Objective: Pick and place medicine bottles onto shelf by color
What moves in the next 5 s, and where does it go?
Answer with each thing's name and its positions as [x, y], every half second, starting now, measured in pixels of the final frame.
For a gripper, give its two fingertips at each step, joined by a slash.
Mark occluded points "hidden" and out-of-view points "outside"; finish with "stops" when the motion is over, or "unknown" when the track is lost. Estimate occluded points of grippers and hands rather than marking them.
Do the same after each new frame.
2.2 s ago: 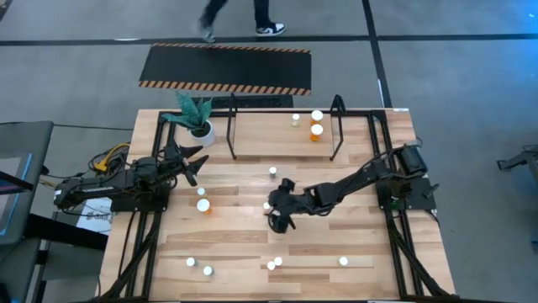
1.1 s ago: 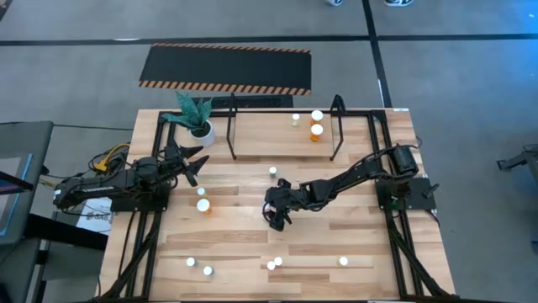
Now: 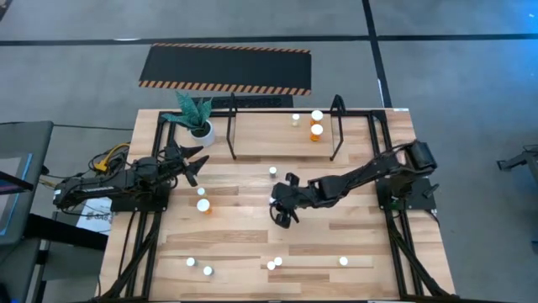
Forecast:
pink medicine bottle with white cap: [272, 202] [273, 169] [279, 146] [280, 140] [281, 139] [281, 139] [282, 139] [283, 138] [283, 136] stops
robot's right gripper: [270, 204]/[271, 198] [270, 166]/[273, 161] [274, 148]/[277, 143] [275, 143]/[278, 138] [277, 143]/[279, 138] [277, 143]/[280, 138] [277, 144]/[280, 138] [277, 148]/[283, 137] [277, 145]/[285, 135] stops

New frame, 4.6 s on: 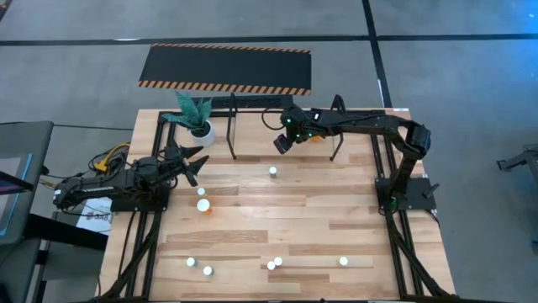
robot's right gripper: [278, 143]/[288, 136] [276, 143]/[286, 136] [275, 145]/[286, 138] [275, 145]/[285, 139] [277, 143]/[282, 140] [277, 138]/[282, 135] [279, 131]/[283, 127] stops

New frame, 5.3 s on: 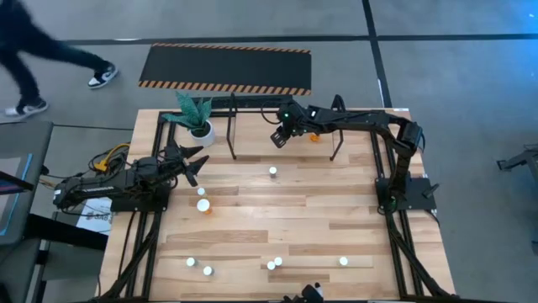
robot's left gripper: [204, 148]/[208, 155] [204, 148]/[208, 155] [204, 148]/[209, 155] [204, 148]/[208, 155] [204, 148]/[208, 155] [204, 148]/[208, 155] [204, 148]/[208, 155] [204, 148]/[209, 155] [204, 148]/[208, 155] [203, 147]/[208, 155] [197, 137]/[202, 144]
robot's right gripper: [276, 132]/[282, 127] [276, 134]/[283, 127] [280, 132]/[288, 124] [297, 137]/[306, 128] [321, 148]/[329, 139] [328, 163]/[335, 152] [330, 169]/[335, 159] stops

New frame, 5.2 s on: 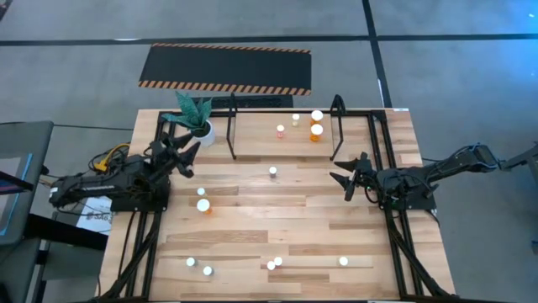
robot's left gripper: [195, 133]/[200, 141] [216, 122]/[223, 128] [250, 120]/[259, 123] [266, 126]/[276, 127] [277, 128]/[286, 130] [274, 126]/[285, 128] [273, 127]/[288, 131] [274, 128]/[289, 131] [274, 126]/[288, 129] [275, 125]/[287, 128] [277, 126]/[284, 128]

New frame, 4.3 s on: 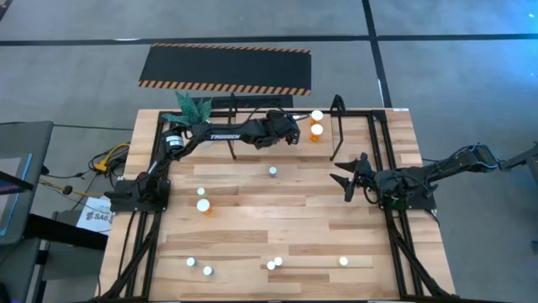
robot's left gripper: [273, 125]/[288, 128] [276, 126]/[285, 128] [279, 126]/[283, 127] [281, 122]/[286, 123] [279, 117]/[283, 118] stops

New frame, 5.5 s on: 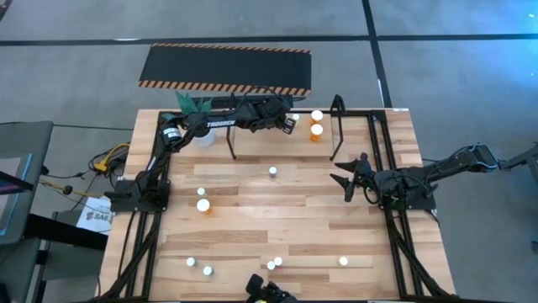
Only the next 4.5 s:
robot's left gripper: [277, 115]/[281, 117] [277, 115]/[282, 117] [276, 115]/[283, 119] [274, 118]/[283, 122] [272, 134]/[281, 138] [270, 154]/[280, 159] [270, 161]/[279, 165] [270, 168]/[280, 172] [268, 168]/[277, 171] [269, 168]/[274, 170]

